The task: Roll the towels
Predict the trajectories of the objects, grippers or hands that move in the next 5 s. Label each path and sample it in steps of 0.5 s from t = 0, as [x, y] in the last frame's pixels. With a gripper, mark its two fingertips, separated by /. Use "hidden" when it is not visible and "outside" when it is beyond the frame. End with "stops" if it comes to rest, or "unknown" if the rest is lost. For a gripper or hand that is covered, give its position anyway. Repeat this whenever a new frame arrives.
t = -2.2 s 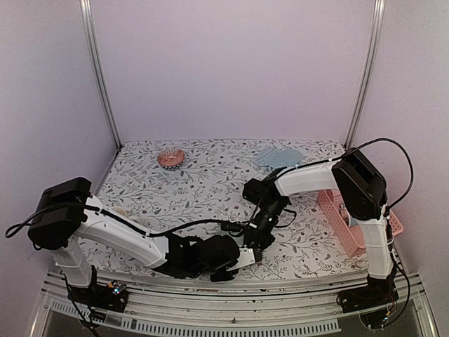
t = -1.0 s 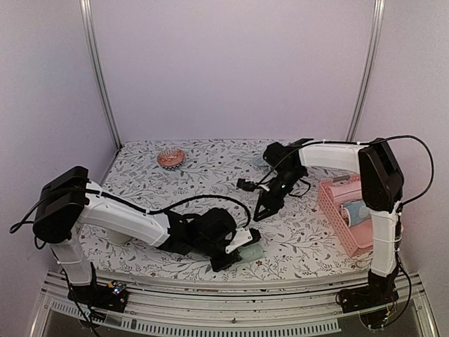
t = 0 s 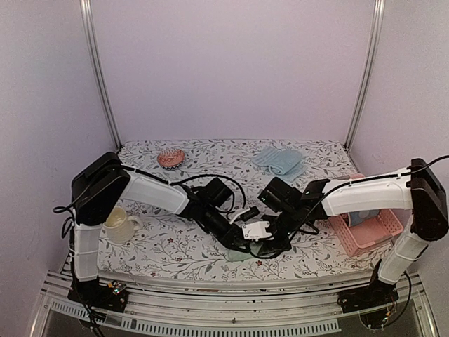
robot's left gripper: [247, 250]/[248, 252] [238, 246]/[243, 250] [230, 245]/[236, 257] [240, 239]/[244, 256] [241, 242]/[242, 251] [243, 249]/[243, 252] [246, 245]/[247, 246] [250, 241]/[250, 242] [249, 242]/[250, 242] [229, 238]/[234, 243] [223, 249]/[228, 264]
robot's right gripper: [259, 255]/[256, 243] [254, 253]/[253, 249] [253, 248]/[252, 246] [254, 248]/[253, 246] [254, 248]/[253, 246] [269, 222]/[267, 215] [284, 209]/[283, 200] [272, 248]/[270, 235] [261, 248]/[258, 235] [254, 248]/[253, 244] [251, 245]/[250, 243]

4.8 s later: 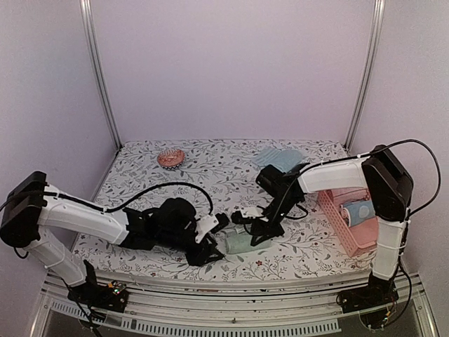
green towel: [248, 243] [250, 243] [250, 242] [251, 242] [251, 242] [250, 243] [248, 243] [245, 243] [239, 243] [246, 247] [258, 251]
robot's left gripper: [217, 246]/[223, 257] [237, 240]/[241, 257] [239, 242]/[241, 254] [239, 244]/[241, 251] [243, 241]/[245, 245] [242, 242]/[244, 245] [241, 242]/[243, 244] [238, 240]/[240, 242] [219, 236]/[227, 243] [202, 225]/[212, 232] [204, 224]/[214, 230]
robot's right gripper: [252, 245]/[251, 242] [252, 248]/[251, 246] [253, 249]/[252, 247] [269, 223]/[267, 215] [273, 232]/[272, 220] [262, 245]/[260, 231] [257, 248]/[254, 234] [251, 244]/[249, 236] [244, 246]/[241, 239] [252, 249]/[250, 243] [268, 251]/[266, 245]

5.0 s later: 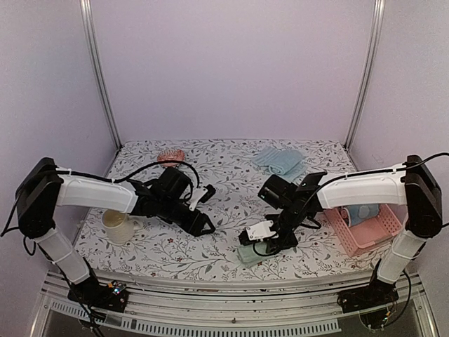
green towel: [258, 251] [276, 236] [307, 213] [343, 202] [359, 207] [351, 201] [338, 186] [325, 170] [336, 163] [337, 190] [336, 197]
pink plastic basket: [358, 216] [358, 216] [358, 216] [358, 216] [358, 216] [358, 216] [353, 212] [338, 198] stops
rolled blue patterned towel: [360, 212] [360, 212] [360, 212] [360, 212] [360, 212] [360, 212] [354, 209] [340, 196] [338, 194] hidden hidden
rolled pink towel: hidden hidden hidden hidden [348, 194] hidden [342, 187] [335, 179] [334, 178] stops
robot's left gripper: [204, 224]/[214, 230] [208, 222]/[217, 228] [216, 221]/[224, 227] [222, 221]/[230, 226] [224, 222]/[232, 227] [224, 223]/[232, 228] [223, 225]/[231, 230] stops
robot's right gripper: [268, 251]/[266, 245] [278, 237]/[277, 231] [312, 213]/[313, 206] [359, 196]/[361, 190] [365, 211]/[366, 206] [356, 192]/[357, 188] [338, 183]/[339, 179] [328, 166]/[330, 162] [339, 160]/[341, 155] [344, 188]/[345, 183] [346, 185]/[347, 180]

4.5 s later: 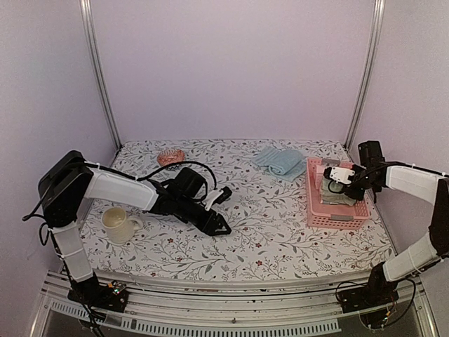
green towel: [337, 192] [336, 198] [335, 204] [334, 208] [334, 209] [333, 209] [333, 207] [334, 203] [335, 198] stops
rolled blue patterned towel: hidden hidden hidden [338, 194] [338, 194] [338, 194] [338, 194] hidden hidden [339, 185] [339, 185]
robot's left gripper: [223, 227]/[230, 232] [223, 227]/[230, 233] [222, 228]/[230, 233] [222, 229]/[230, 234] [222, 230]/[229, 236] [222, 231]/[230, 237] [223, 231]/[230, 236] [223, 231]/[231, 236] [223, 232]/[230, 237] [222, 231]/[229, 236] [214, 203]/[224, 210]
robot's right gripper: [344, 188]/[345, 183] [346, 184]/[347, 179] [341, 202]/[342, 197] [337, 214]/[338, 210] [340, 212]/[341, 203] [340, 216]/[340, 204] [338, 215]/[339, 205] [339, 203]/[340, 194] [340, 198]/[342, 187] [344, 197]/[348, 182] [331, 158]/[337, 144]

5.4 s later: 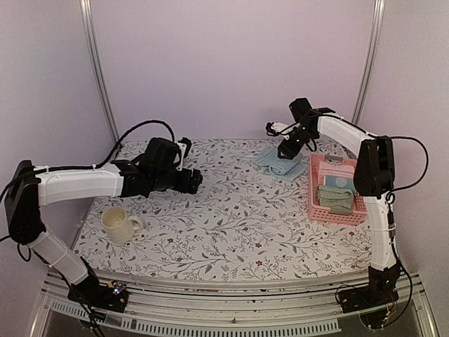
large light blue towel: [280, 163] [280, 163] [276, 162] [261, 147] [244, 188] [242, 205] [241, 204] [242, 205] [243, 207] [246, 207] [254, 206]
robot's left gripper: [179, 173]/[201, 179] [192, 183]/[207, 186] [195, 187]/[209, 190] [189, 182]/[203, 184] [184, 181]/[197, 183] [196, 193]/[206, 195] [179, 184]/[189, 183] [173, 186]/[182, 185] [174, 186]/[184, 185] [184, 178]/[193, 178] [205, 186]/[213, 187]
robot's right gripper: [279, 157]/[287, 147] [264, 165]/[273, 154] [267, 165]/[271, 160] [253, 130]/[253, 130] [259, 136]/[265, 133] [259, 188]/[262, 183] [216, 225]/[218, 214] [212, 229]/[216, 217] [213, 233]/[216, 222] [227, 203]/[227, 202] [279, 175]/[280, 174]

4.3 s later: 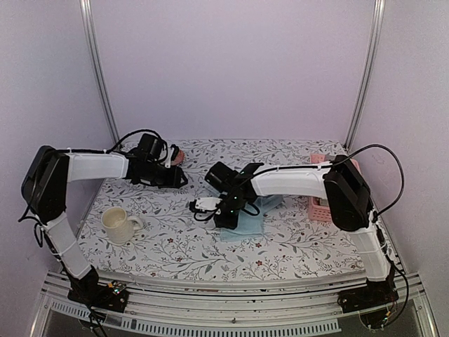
large light blue towel: [243, 208] [252, 206] [260, 205] [264, 203] [260, 189] [252, 172] [242, 198] stops
robot's left gripper: [177, 182]/[187, 182] [199, 180]/[207, 181] [205, 184]/[213, 185] [209, 187]/[210, 188] [192, 152]/[192, 152] [173, 165]/[174, 165] [175, 208]/[180, 210] [176, 231]/[183, 237] [170, 228]/[177, 236] [172, 231]/[176, 236] [174, 227]/[174, 227]
robot's right gripper: [219, 224]/[219, 223] [270, 163]/[270, 163] [277, 176]/[277, 175] [277, 177]/[277, 176] [293, 147]/[293, 146] [295, 130]/[296, 129] [296, 150]/[296, 150] stops

